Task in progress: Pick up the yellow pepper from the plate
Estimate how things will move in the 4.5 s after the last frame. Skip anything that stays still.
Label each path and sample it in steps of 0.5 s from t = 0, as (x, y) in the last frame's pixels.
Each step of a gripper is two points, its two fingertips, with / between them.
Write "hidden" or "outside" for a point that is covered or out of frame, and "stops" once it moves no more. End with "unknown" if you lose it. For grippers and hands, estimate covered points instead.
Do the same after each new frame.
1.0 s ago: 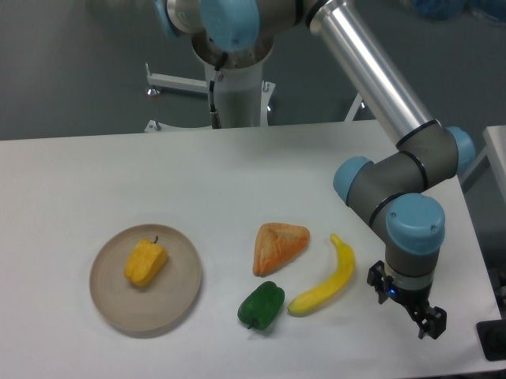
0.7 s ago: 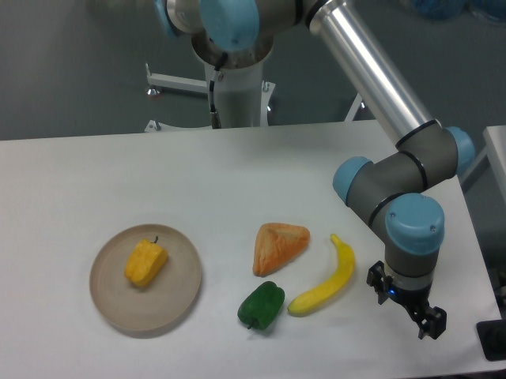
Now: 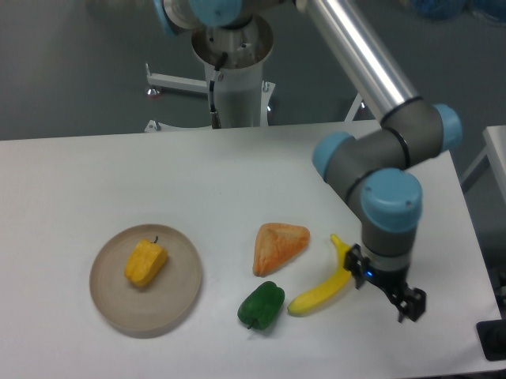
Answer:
yellow pepper: (146, 263) (146, 263) (146, 263) (146, 263) (146, 263) (146, 263) (147, 265) (153, 267) (229, 261) (300, 251)
gripper: (403, 322)/(362, 290) (318, 278)/(277, 255) (227, 256)/(187, 236) (192, 254)/(153, 236) (176, 257)/(138, 238) (160, 258)/(123, 239) (151, 260)/(134, 251) (152, 264)/(137, 256) (238, 260)/(222, 251) (322, 246)/(305, 237)

